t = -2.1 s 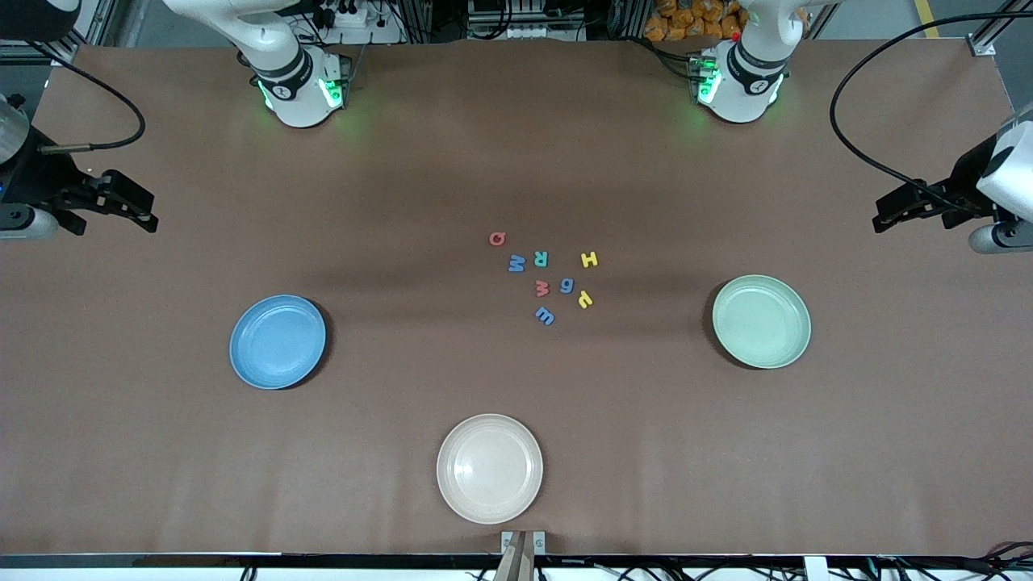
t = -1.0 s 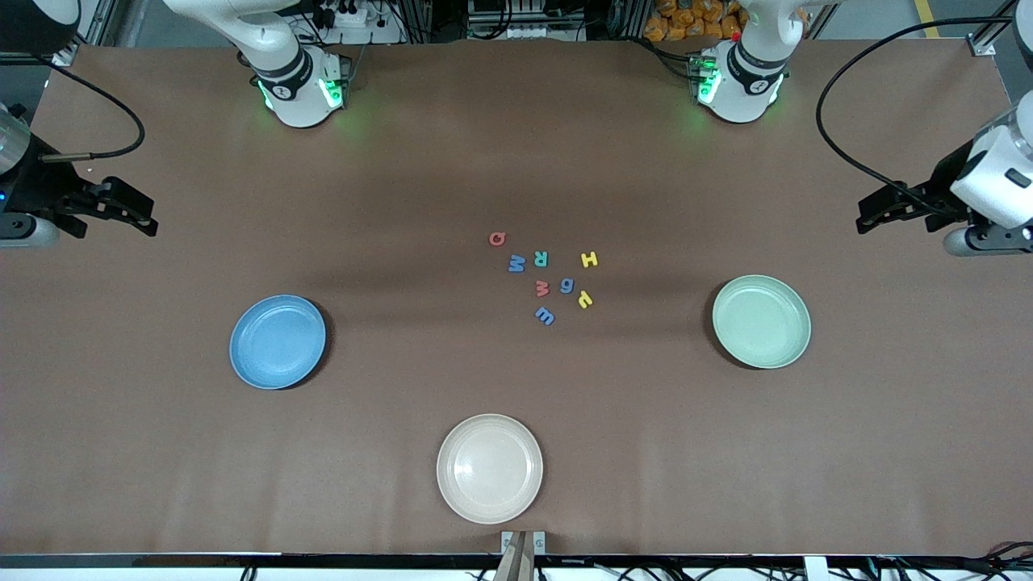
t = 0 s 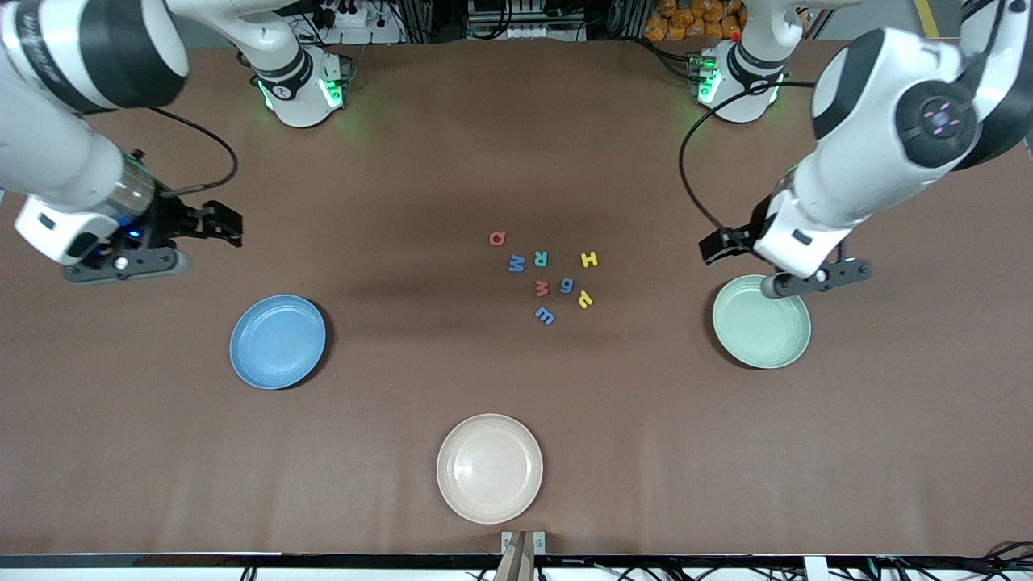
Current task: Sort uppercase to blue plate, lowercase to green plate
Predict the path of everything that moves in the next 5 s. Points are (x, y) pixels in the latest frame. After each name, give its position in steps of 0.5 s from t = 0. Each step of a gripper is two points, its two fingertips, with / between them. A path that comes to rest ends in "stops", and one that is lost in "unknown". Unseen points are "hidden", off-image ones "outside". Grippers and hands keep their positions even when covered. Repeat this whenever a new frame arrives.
robot's left gripper: (710, 260)/(764, 249) (683, 282)/(733, 272) (664, 298)/(708, 287) (630, 315)/(670, 303) (611, 332)/(647, 316) (585, 338)/(619, 320) (567, 338)/(599, 319) (566, 333)/(596, 314) (570, 330)/(598, 307) (572, 325)/(597, 301) (573, 317)/(595, 295)
robot's right gripper: (176, 249)/(235, 241) (268, 257)/(322, 253) (348, 243)/(395, 247) (424, 227)/(465, 237) (461, 232)/(496, 243) (477, 240)/(509, 252) (485, 231)/(514, 243) (479, 233)/(506, 243) (483, 236)/(501, 243) (469, 244)/(483, 250) (366, 276)/(383, 282)

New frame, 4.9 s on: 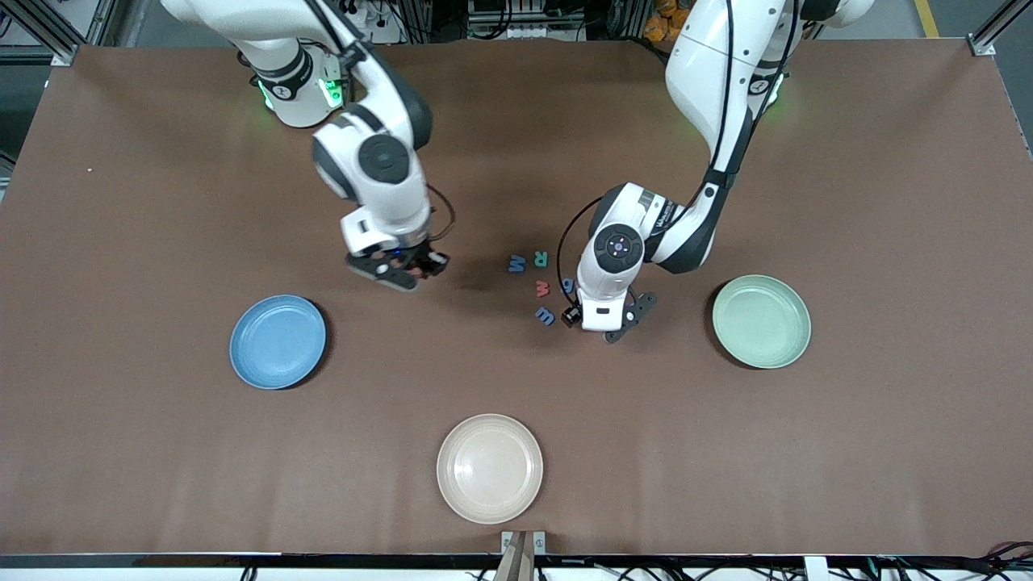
robot's left gripper: (574, 319)/(598, 296) (569, 310)/(589, 292) (572, 307)/(592, 289) (575, 303)/(586, 294) (577, 303)/(587, 294) (577, 304)/(590, 293) (580, 303)/(591, 295) (587, 300)/(596, 293) (665, 308)/(677, 302) (759, 318)/(771, 315) (751, 321)/(771, 315)
robot's right gripper: (405, 269)/(421, 275) (259, 304)/(276, 309) (262, 326)/(279, 331) (252, 325)/(282, 334) (306, 308)/(334, 316) (383, 289)/(410, 297) (405, 283)/(432, 291) (420, 284)/(447, 292) (458, 274)/(485, 281) (493, 273)/(520, 278) (500, 265)/(526, 269)

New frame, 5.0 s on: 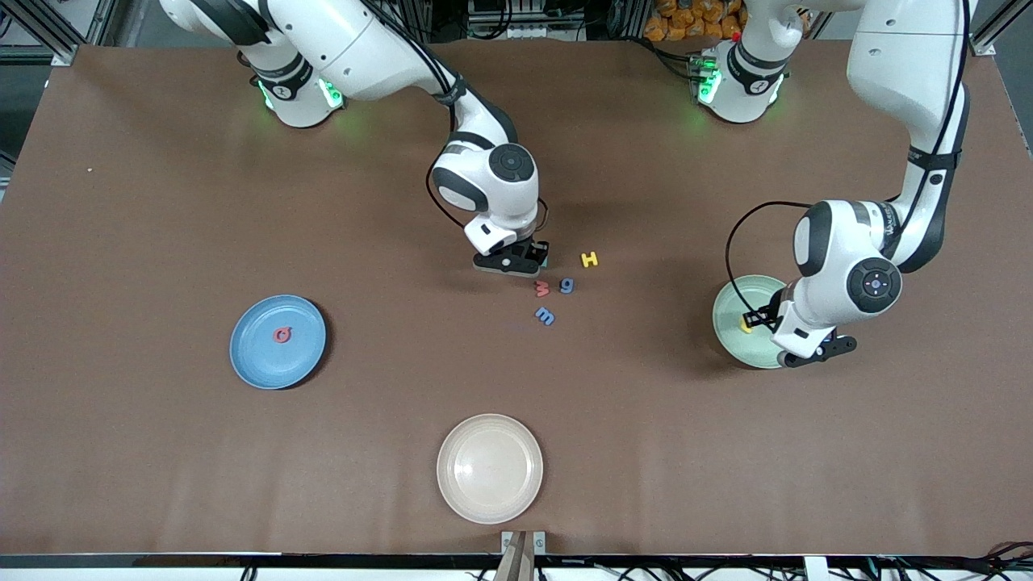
robot's left gripper: (751, 321)/(771, 315) (730, 322)/(755, 316) (666, 316)/(691, 311) (603, 297)/(630, 298) (567, 281)/(594, 288) (556, 283)/(584, 292) (556, 284)/(582, 293) (553, 281)/(577, 289) (557, 282)/(575, 288) (562, 285)/(573, 288) (600, 300)/(612, 304)
robot's right gripper: (499, 265)/(526, 269) (509, 266)/(523, 268) (474, 289)/(489, 292) (328, 336)/(344, 340) (261, 354)/(276, 358) (235, 354)/(275, 364) (193, 328)/(240, 339) (176, 314)/(225, 326) (180, 305)/(204, 311) (209, 303)/(215, 305) (257, 315)/(268, 318)

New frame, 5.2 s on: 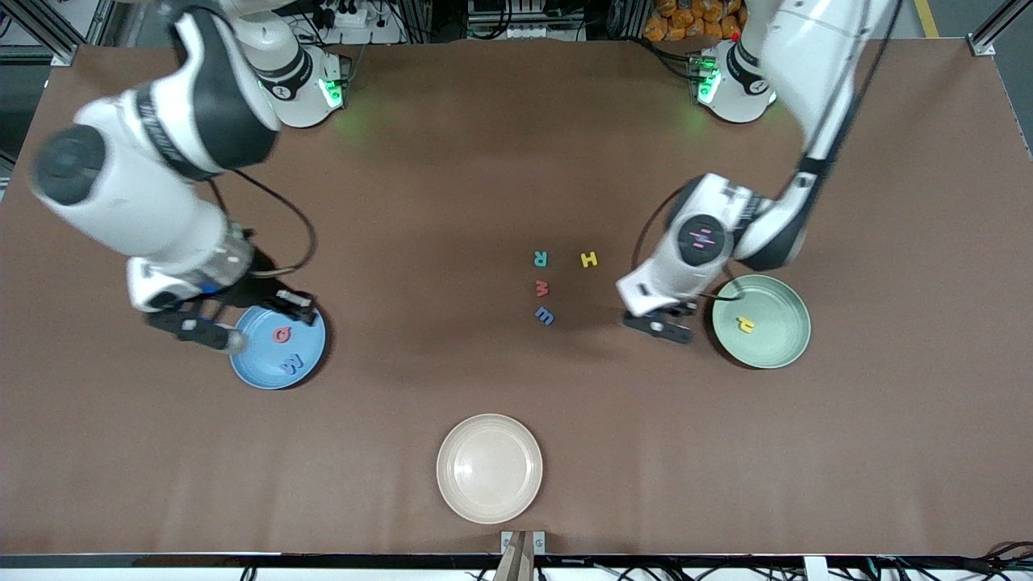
teal letter R: (541, 258) (541, 258) hidden hidden hidden hidden hidden hidden hidden hidden (305, 324)
robot's left gripper: (640, 308)/(652, 311) (758, 320)/(771, 325) (759, 317)/(778, 323) (755, 326)/(785, 333) (711, 335)/(741, 332) (692, 338)/(721, 332) (684, 342)/(709, 335) (639, 337)/(662, 327) (577, 335)/(599, 323) (553, 339)/(573, 325) (539, 335)/(556, 319)
robot's right gripper: (295, 316)/(309, 320) (419, 299)/(456, 300) (500, 266)/(532, 261) (523, 255)/(553, 254) (527, 261)/(551, 261) (536, 264)/(547, 263) (518, 265)/(531, 265) (391, 294)/(405, 294) (268, 319)/(282, 319) (231, 322)/(265, 325) (186, 321)/(240, 326)

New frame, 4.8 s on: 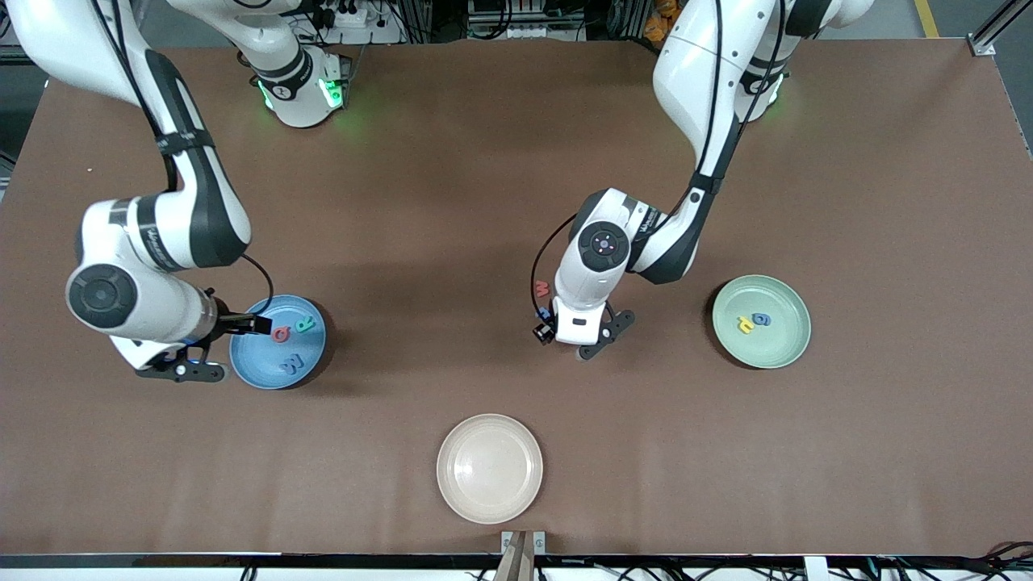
robot's left gripper: (547, 339)/(565, 324) (533, 329)/(550, 313) (536, 329)/(554, 313) (532, 325)/(550, 309) (535, 322)/(550, 309) (538, 318)/(547, 311) (557, 316)/(567, 310) (645, 326)/(658, 323) (744, 327)/(758, 326) (756, 326)/(770, 326) (753, 331)/(785, 331)
robot's right gripper: (208, 324)/(259, 328) (162, 307)/(220, 314) (146, 283)/(204, 290) (140, 267)/(198, 274) (130, 261)/(187, 268) (126, 257)/(181, 265) (136, 256)/(189, 262) (228, 257)/(281, 263) (392, 268)/(443, 271) (493, 264)/(541, 270) (535, 273)/(579, 274)

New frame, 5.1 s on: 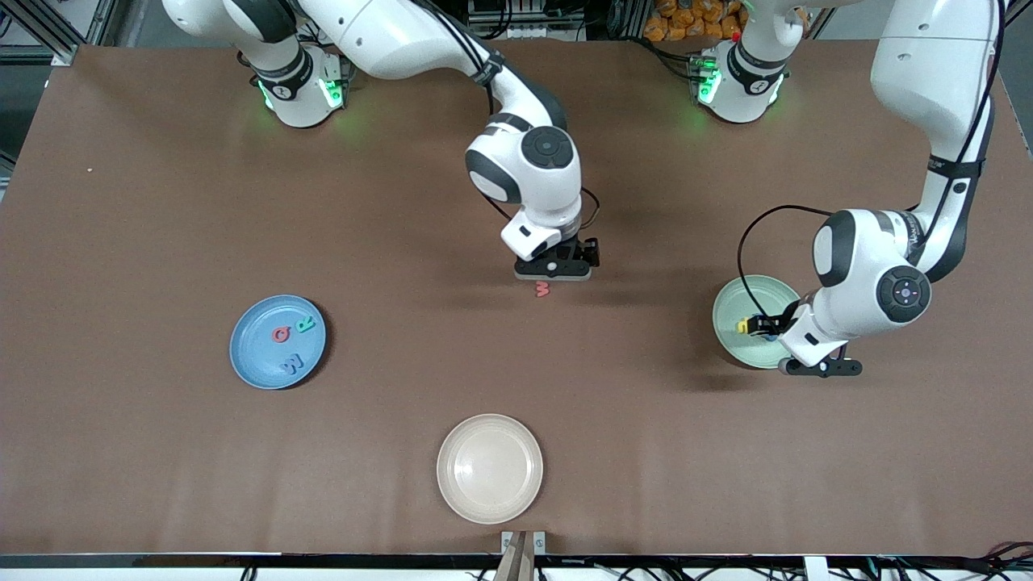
yellow letter H: hidden (589, 258) (589, 258) (589, 258) (587, 262) (582, 274) (495, 298) hidden hidden hidden (257, 336)
robot's left gripper: (754, 332)/(786, 332) (756, 343)/(793, 342) (744, 347)/(785, 345) (753, 352)/(795, 349) (763, 359)/(810, 355) (754, 357)/(804, 355) (737, 353)/(787, 352) (639, 326)/(687, 321) (564, 308)/(608, 303) (522, 295)/(563, 292) (521, 295)/(561, 292)
robot's right gripper: (537, 272)/(581, 273) (563, 260)/(603, 259) (571, 257)/(607, 256) (576, 262)/(605, 260) (582, 263)/(599, 262) (579, 272)/(593, 271) (504, 297)/(522, 299) (315, 316)/(333, 319) (229, 318)/(245, 322) (230, 325)/(244, 329) (213, 330)/(246, 338)

